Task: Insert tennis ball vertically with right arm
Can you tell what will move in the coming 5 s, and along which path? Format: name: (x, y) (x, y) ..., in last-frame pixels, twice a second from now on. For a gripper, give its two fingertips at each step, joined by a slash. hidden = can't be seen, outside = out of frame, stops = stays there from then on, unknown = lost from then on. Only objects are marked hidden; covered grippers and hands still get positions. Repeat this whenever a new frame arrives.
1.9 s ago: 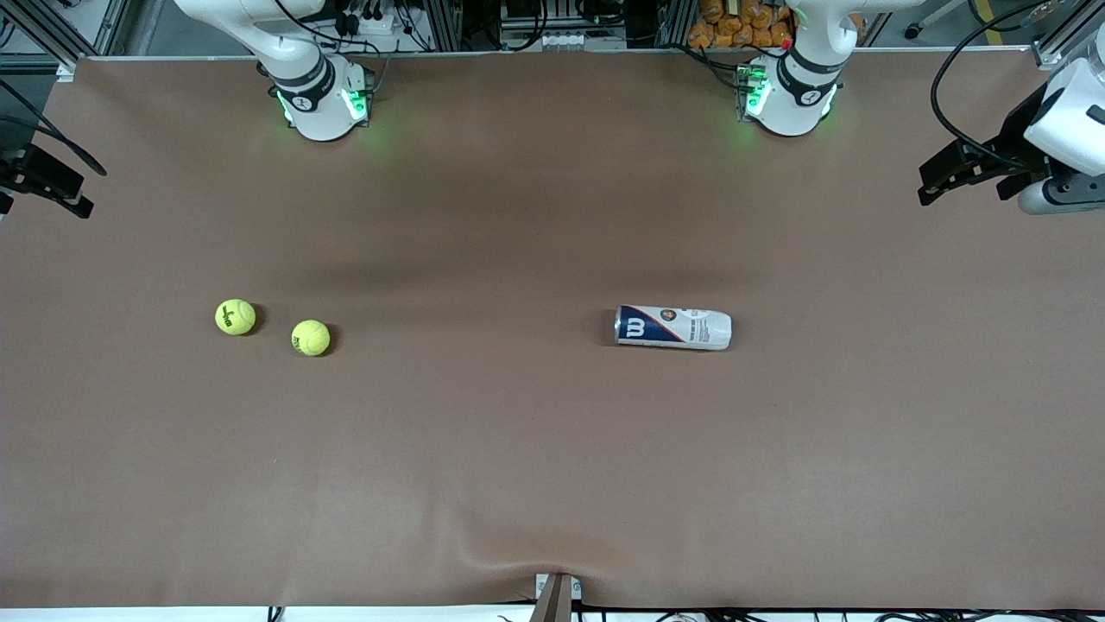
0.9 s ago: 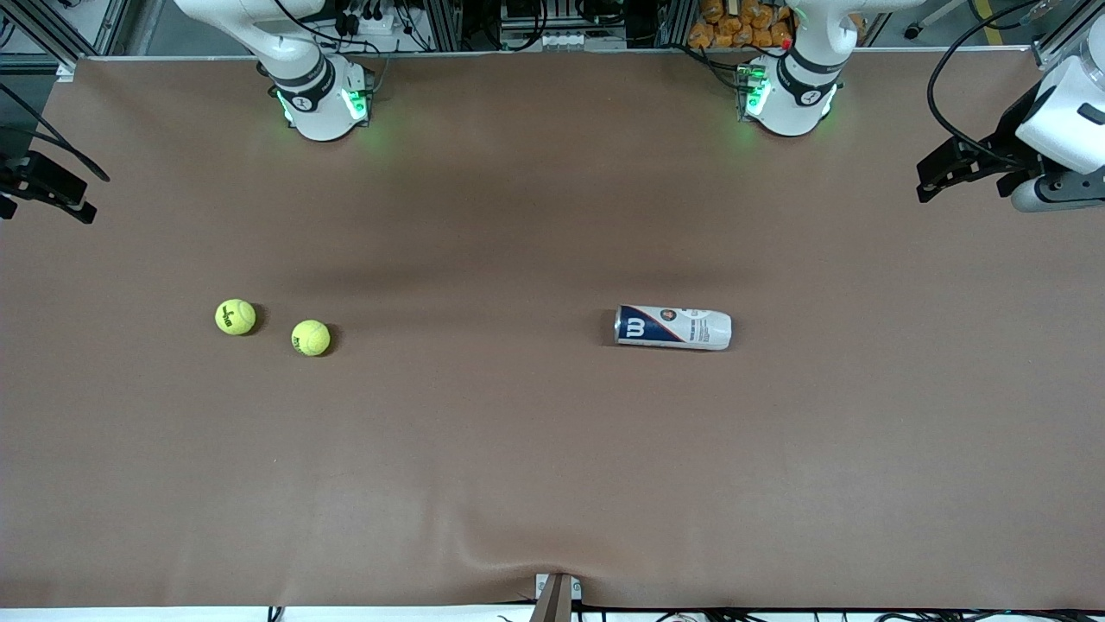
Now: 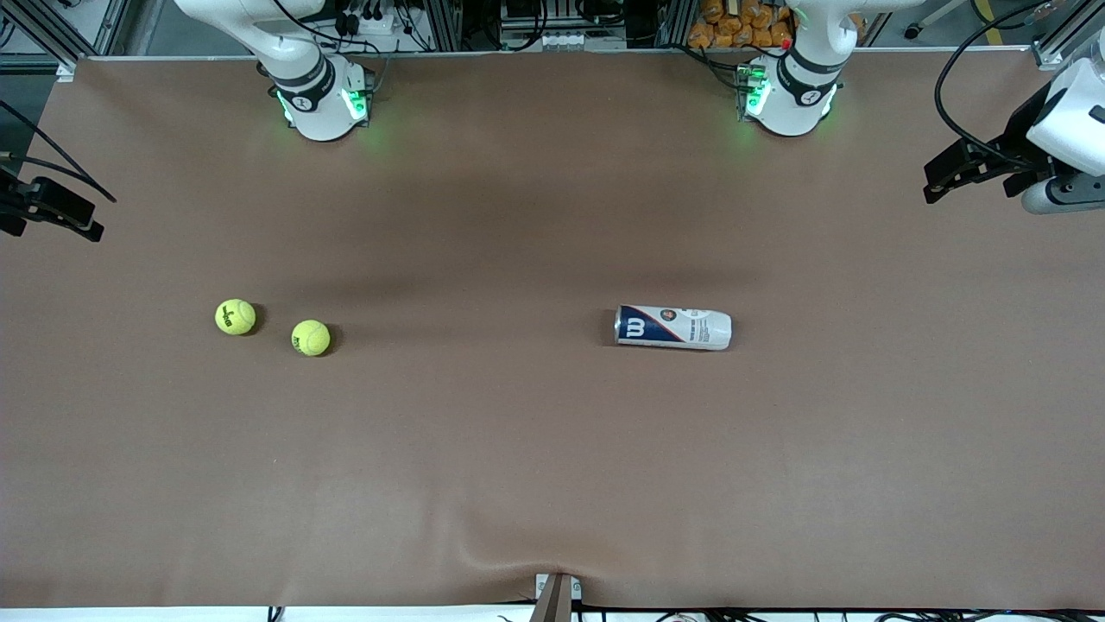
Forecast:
robot's left gripper: (930, 198)/(1003, 191) (930, 198)/(1004, 191) (929, 200)/(1002, 193) (916, 202)/(989, 196) (823, 214)/(893, 220) (747, 238)/(809, 252) (711, 248)/(761, 274) (697, 262)/(731, 299) (700, 279)/(722, 321) (708, 293)/(722, 336) (719, 301)/(725, 346)
robot's right gripper: (26, 230)/(98, 235) (31, 233)/(103, 238) (31, 233)/(102, 238) (30, 233)/(102, 238) (76, 250)/(141, 254) (144, 284)/(203, 284) (191, 316)/(245, 317) (244, 329)/(293, 332) (272, 336)/(317, 341) (288, 337)/(331, 344) (290, 335)/(321, 337)

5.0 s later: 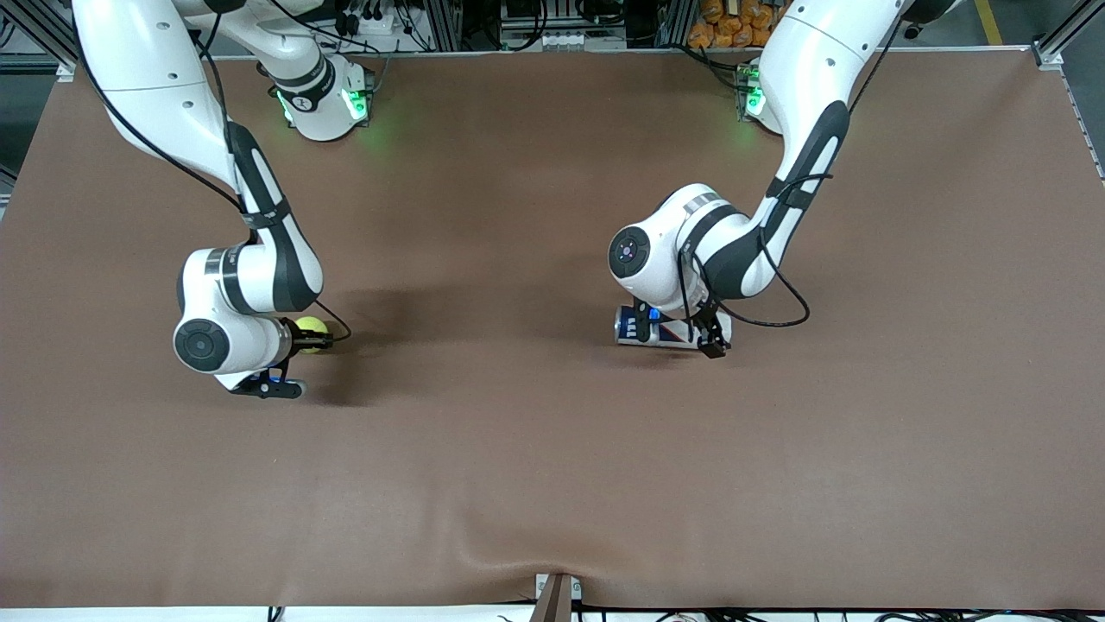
yellow tennis ball: (311, 335) (216, 323) (150, 318) (126, 321) stops
white and blue tennis ball can: (673, 327) (673, 327) (673, 327) (673, 327) (672, 328) (671, 325) (670, 323) (670, 324) (667, 329) (626, 330) (565, 333)
robot's left gripper: (719, 301)/(726, 345) (714, 304)/(717, 348) (718, 307)/(720, 351) (718, 305)/(720, 348) (716, 302)/(719, 345) (715, 301)/(717, 344) (714, 302)/(716, 343) (715, 307)/(716, 340) (713, 311)/(714, 344) (676, 315)/(679, 348) (606, 324)/(611, 358)
robot's right gripper: (292, 336)/(323, 338) (209, 328)/(245, 326) (117, 322)/(158, 320) (105, 323)/(145, 326) stops

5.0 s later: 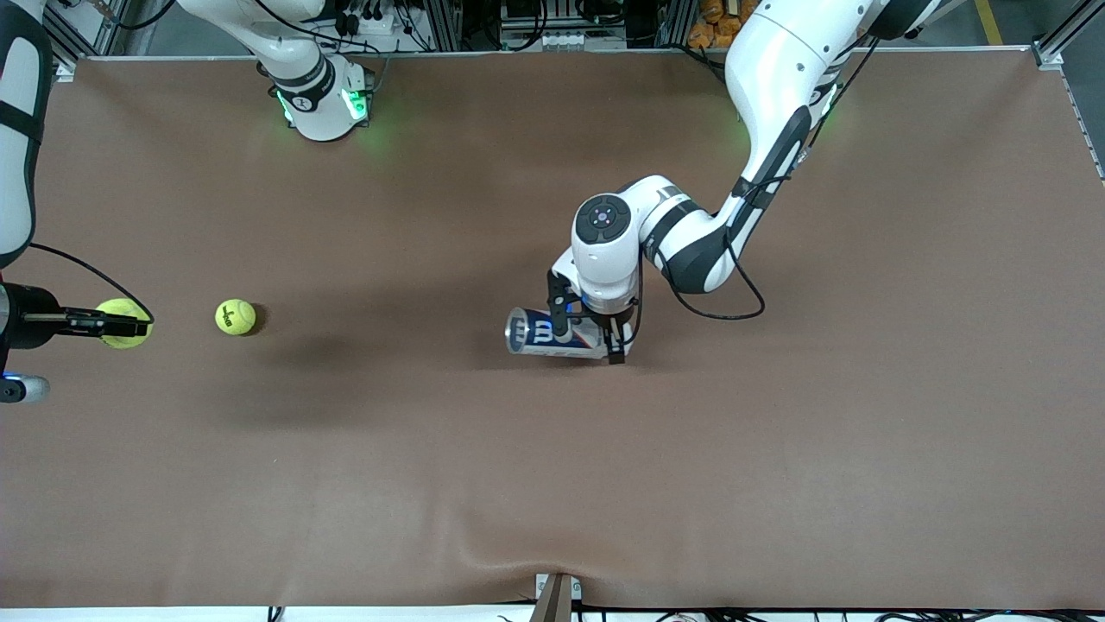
yellow tennis ball: (121, 321) (162, 336) (174, 345) (186, 357) (246, 357) (318, 339) (392, 318) (444, 306) (459, 310) (474, 315) (488, 326)
white and blue tennis ball can: (568, 333) (514, 333) (485, 329) stops
robot's left gripper: (609, 324)/(614, 357) (549, 331)/(560, 363) (501, 333)/(514, 364) (487, 341)/(503, 370) stops
robot's right gripper: (104, 325)/(142, 328) (143, 337)/(180, 346) (156, 340)/(192, 351) (166, 358)/(201, 370) (222, 353)/(254, 371) (316, 333)/(347, 354) (385, 307)/(416, 329) (436, 296)/(467, 319) (464, 301)/(493, 323) (463, 304)/(492, 326) (455, 300)/(496, 332)

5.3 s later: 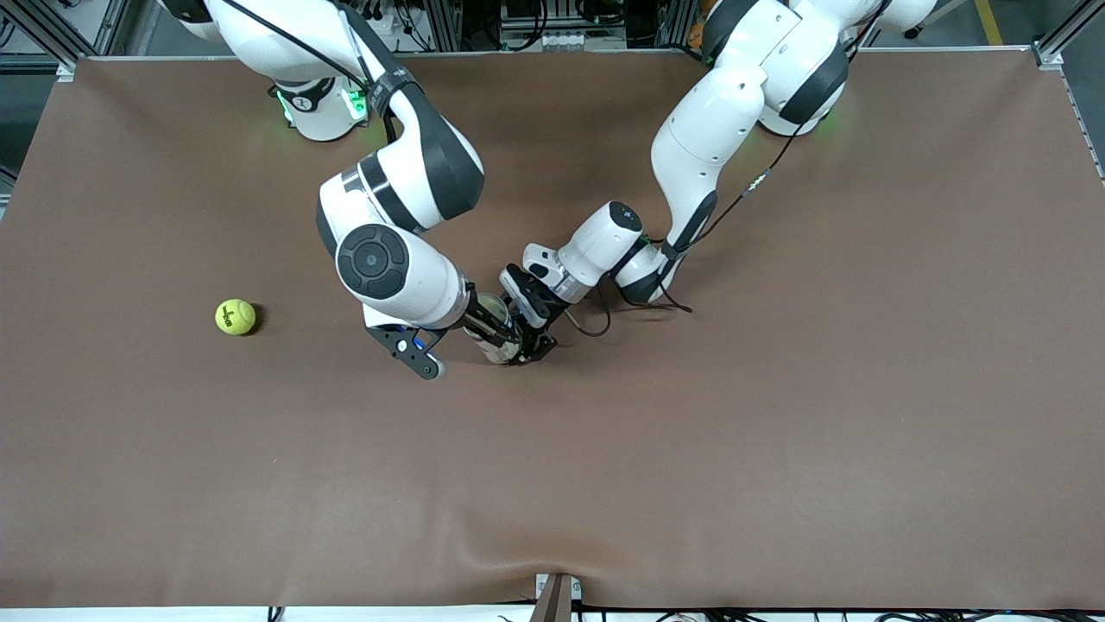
yellow tennis ball: (235, 316) (235, 316) (235, 316) (235, 316) (236, 316) (237, 316) (241, 315) (246, 314) (252, 313) (347, 299) (435, 297)
robot's right gripper: (455, 299)/(497, 332) (377, 296)/(422, 328) (195, 299)/(248, 323) (165, 321)/(220, 333) (178, 328)/(227, 330) (195, 322)/(241, 323) (205, 314)/(249, 316) (205, 311)/(237, 312) (236, 306)/(272, 312) (329, 289)/(364, 303) (421, 286)/(453, 305)

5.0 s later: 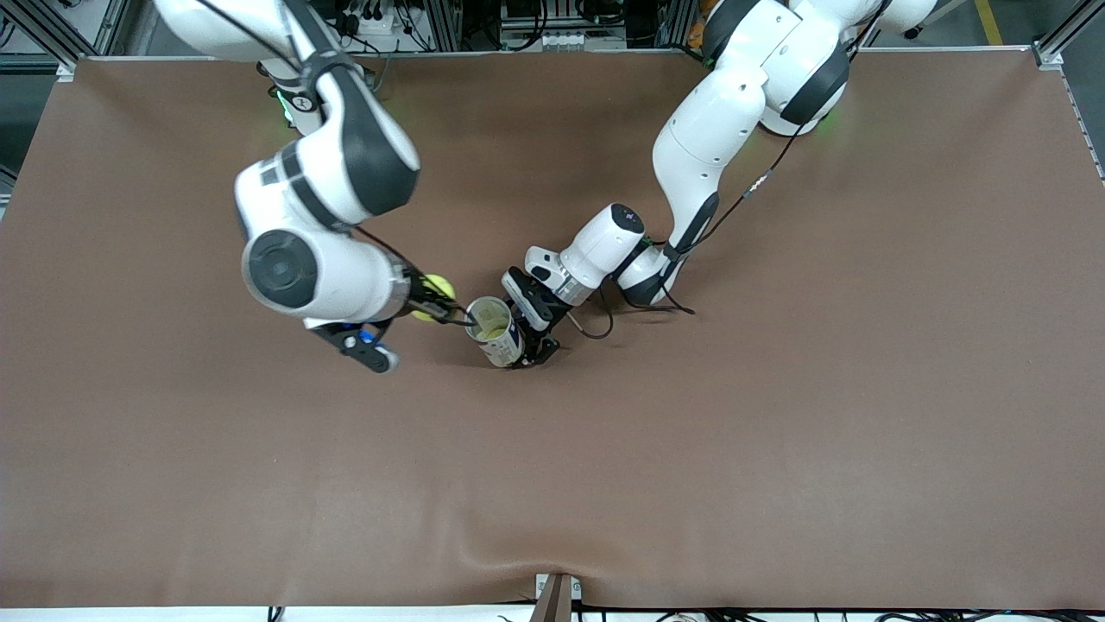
yellow tennis ball: (432, 297) (484, 300) (488, 306) (489, 315) (491, 321) (494, 326) (498, 330) stops
robot's right gripper: (416, 285)/(449, 305) (470, 285)/(500, 306) (472, 291)/(502, 312) (474, 301)/(504, 324) (467, 296)/(507, 330) (461, 296)/(501, 330) (461, 289)/(503, 321) (452, 284)/(494, 315) (351, 282)/(401, 313) (166, 302)/(216, 331) (55, 302)/(105, 331)

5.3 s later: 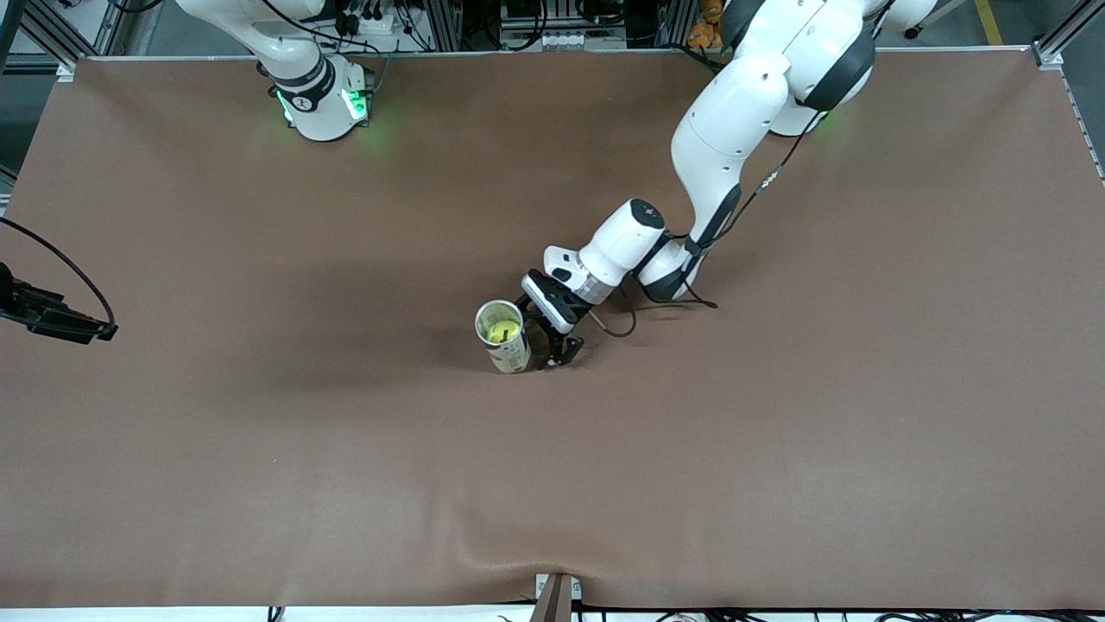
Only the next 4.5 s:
robot's left gripper: (510, 334)/(537, 368) (531, 327)/(559, 361) (557, 337)/(591, 368) (604, 359)/(647, 386) (709, 374)/(763, 393) (817, 347)/(880, 357) (899, 286)/(972, 290) (922, 227)/(997, 229) (935, 186)/(1011, 186) (925, 179)/(1000, 181)
robot's right gripper: (60, 304)/(111, 332) (62, 324)/(115, 347) (79, 305)/(137, 312) (33, 276)/(103, 275) (15, 231)/(91, 229) (24, 234)/(99, 232) (23, 234)/(99, 232) (45, 229)/(119, 224) (41, 218)/(115, 214) (18, 215)/(94, 213)

